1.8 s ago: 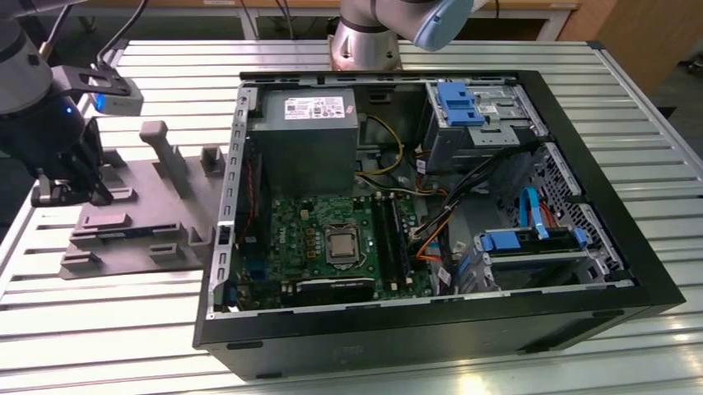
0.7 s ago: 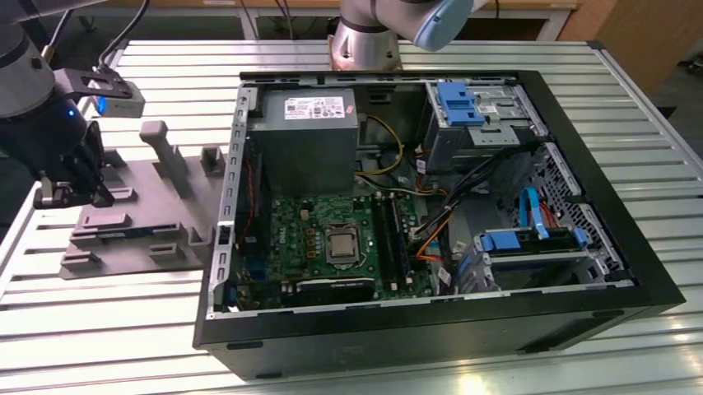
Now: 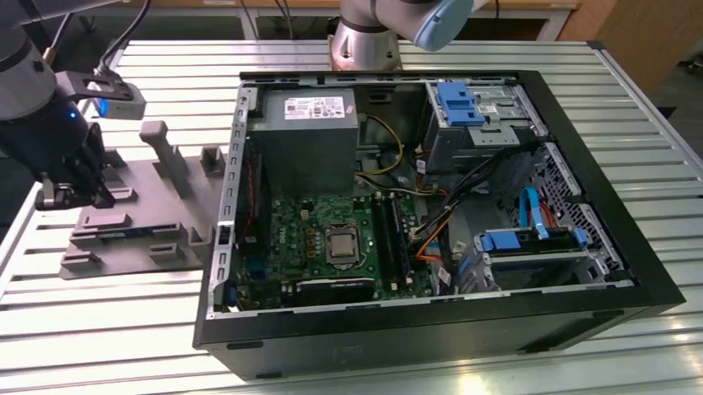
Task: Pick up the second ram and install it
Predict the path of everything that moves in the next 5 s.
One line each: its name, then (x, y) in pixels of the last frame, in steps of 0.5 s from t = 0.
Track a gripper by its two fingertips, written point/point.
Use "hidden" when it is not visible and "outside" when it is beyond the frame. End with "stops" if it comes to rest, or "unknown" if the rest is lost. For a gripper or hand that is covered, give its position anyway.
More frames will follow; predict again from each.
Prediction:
gripper: (110, 209)/(110, 209) (111, 210)/(111, 210) (112, 211)/(112, 212) (113, 212)/(113, 212) (114, 213)/(114, 214) (115, 214)/(114, 214) (116, 215)/(116, 215) (117, 217)/(117, 217) (118, 218)/(118, 218) stops

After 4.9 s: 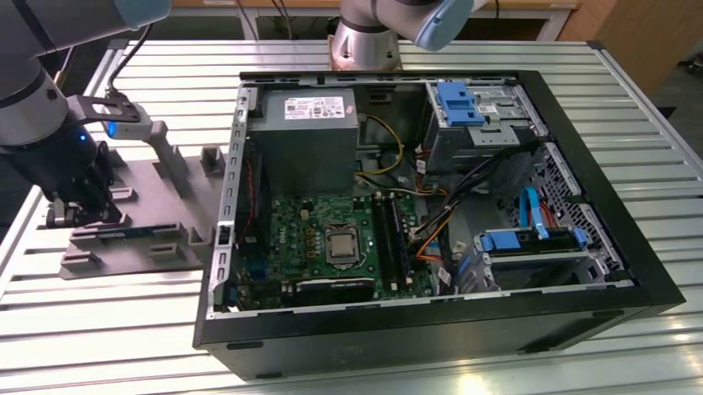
gripper: (116, 223)/(116, 223) (116, 225)/(116, 225) (116, 225)/(116, 225) (117, 222)/(115, 228) (118, 217)/(113, 233) (119, 216)/(114, 237) (120, 219)/(115, 239) (121, 221)/(117, 242) (123, 224)/(119, 244) stops

